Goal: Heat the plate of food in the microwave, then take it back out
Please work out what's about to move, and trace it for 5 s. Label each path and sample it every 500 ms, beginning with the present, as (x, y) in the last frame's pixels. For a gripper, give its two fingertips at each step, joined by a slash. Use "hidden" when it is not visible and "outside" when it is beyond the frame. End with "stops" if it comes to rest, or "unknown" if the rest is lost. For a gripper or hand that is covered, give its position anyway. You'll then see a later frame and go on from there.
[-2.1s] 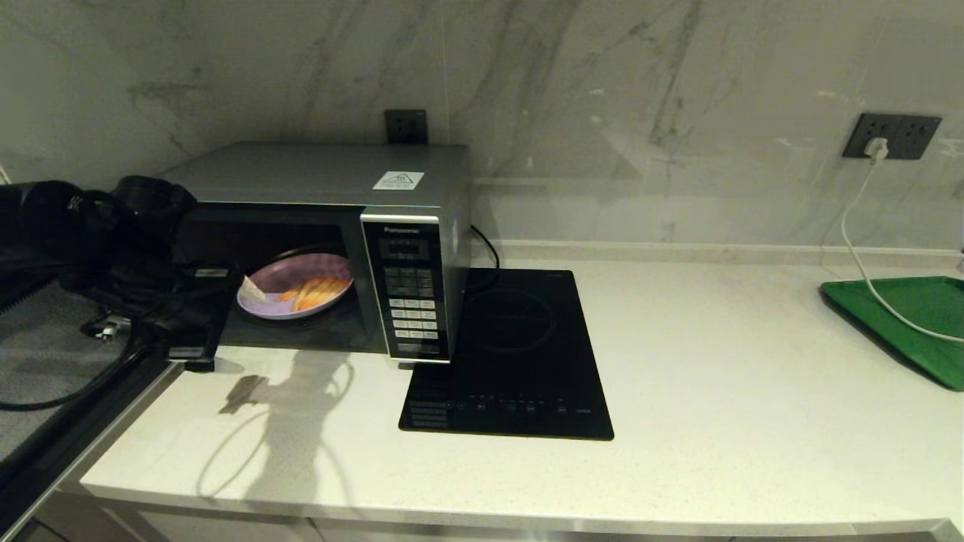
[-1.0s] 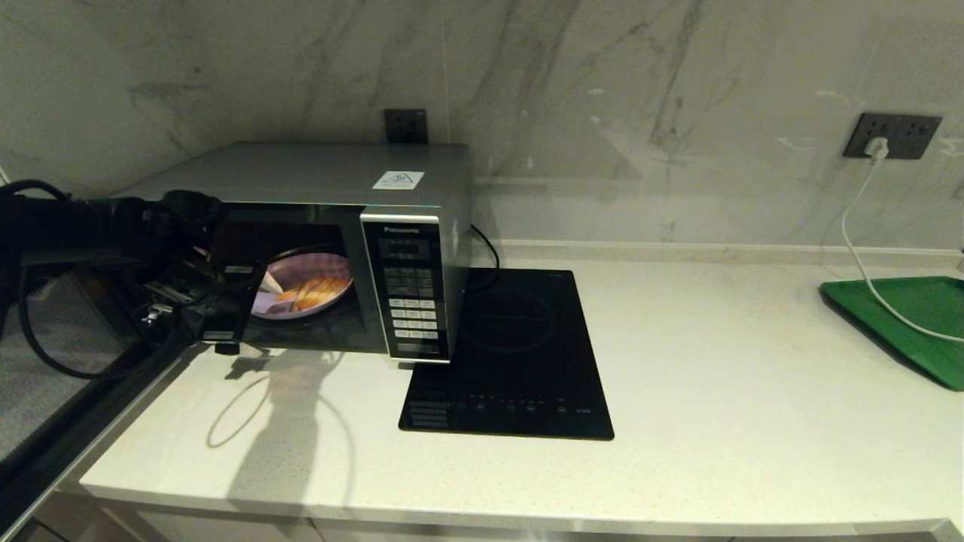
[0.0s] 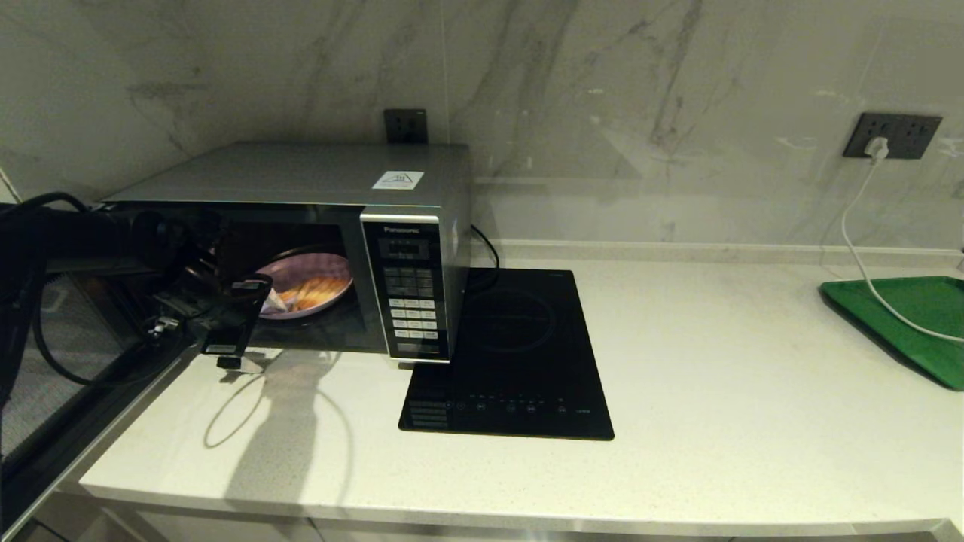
purple plate of fries: (295, 286) (295, 289) (296, 296) (295, 297) (290, 295) (278, 299) (263, 304) (267, 329) (258, 339) (247, 362) (287, 399)
robot's left gripper: (257, 365)/(280, 306) (256, 368)/(279, 311) (264, 340)/(270, 325) (268, 331)/(269, 329) (256, 325)/(257, 322) (233, 332)/(234, 329) (204, 335)/(207, 333) (214, 367)/(216, 364) (209, 379)/(211, 375) (191, 411)/(193, 407) (208, 454)/(211, 450)

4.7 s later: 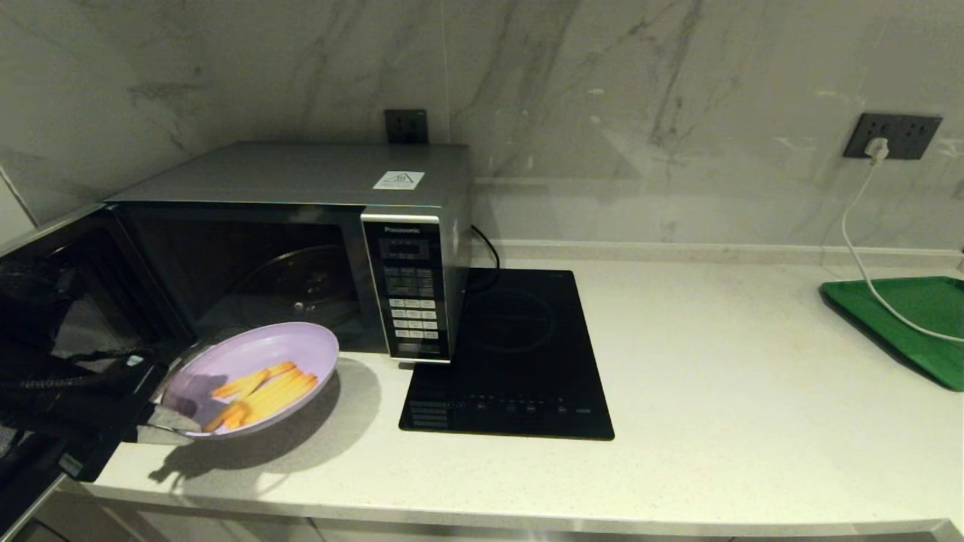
purple plate of fries: (249, 379) (306, 409) (372, 462) (425, 493) (454, 481) (473, 456) (490, 437) (505, 432) (514, 431) (518, 418) (516, 417)
robot's left gripper: (188, 431)/(190, 427) (227, 453)/(230, 449) (286, 512)/(290, 509) (334, 535)/(337, 533) (382, 499)/(386, 497) (399, 462)/(402, 460) (415, 448)/(418, 447) (438, 449)/(441, 447) (446, 447)/(449, 445) (453, 434)/(456, 432) (444, 445)/(465, 430)

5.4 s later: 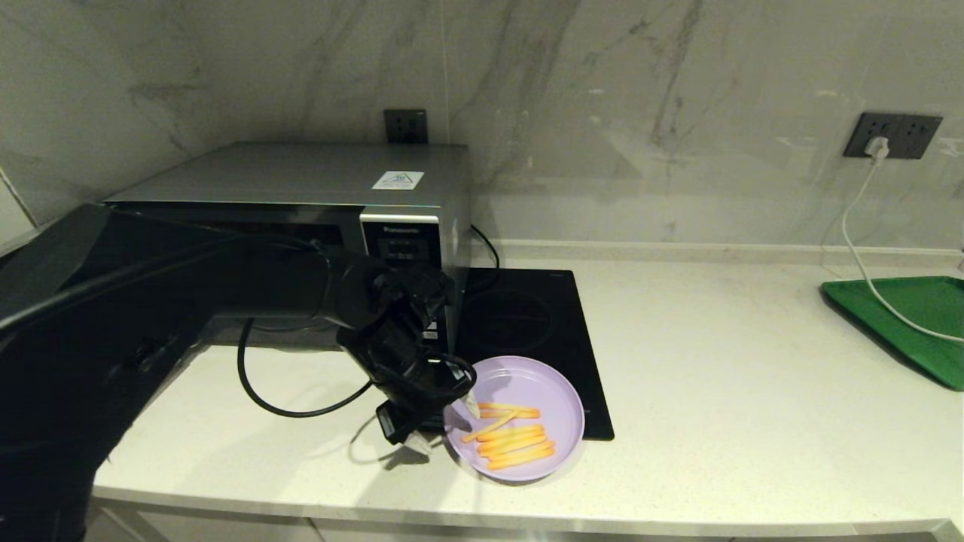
black and silver microwave door: (48, 357) (48, 357) (48, 357) (48, 357) (48, 357) (48, 357) (48, 357) (68, 365) (118, 349) (175, 326) (232, 303)
robot's left gripper: (429, 446)/(475, 413) (393, 437)/(449, 397) (271, 350)/(273, 350) (120, 277)/(123, 277) outside outside outside outside (25, 341)/(28, 339) (105, 342)/(108, 340) (212, 328)/(215, 326)

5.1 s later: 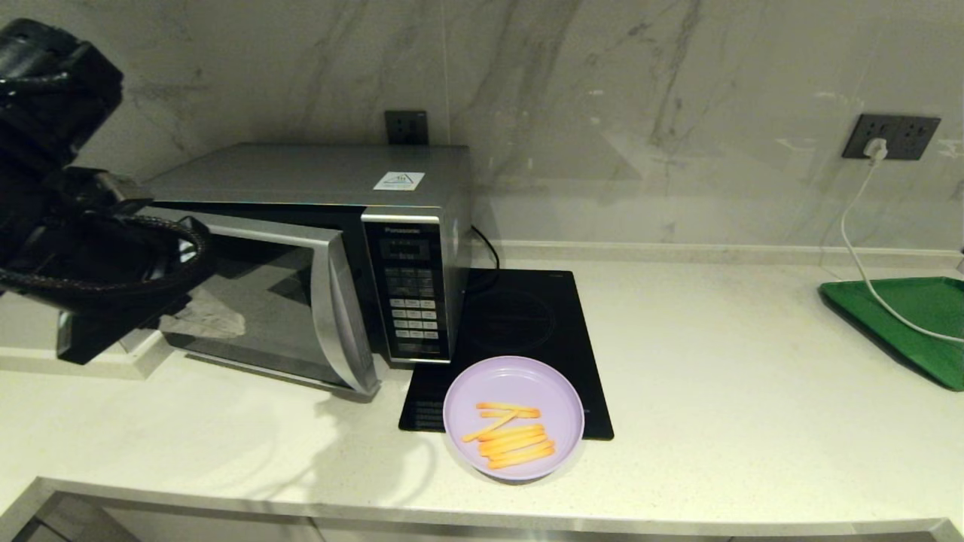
robot's left gripper: (231, 324)/(233, 322) (291, 305)/(293, 303) (304, 293)/(307, 292) (320, 283)/(322, 282) (333, 271)/(335, 270) (335, 263)/(336, 263) (302, 266)/(305, 265) (88, 315)/(91, 315) outside outside outside

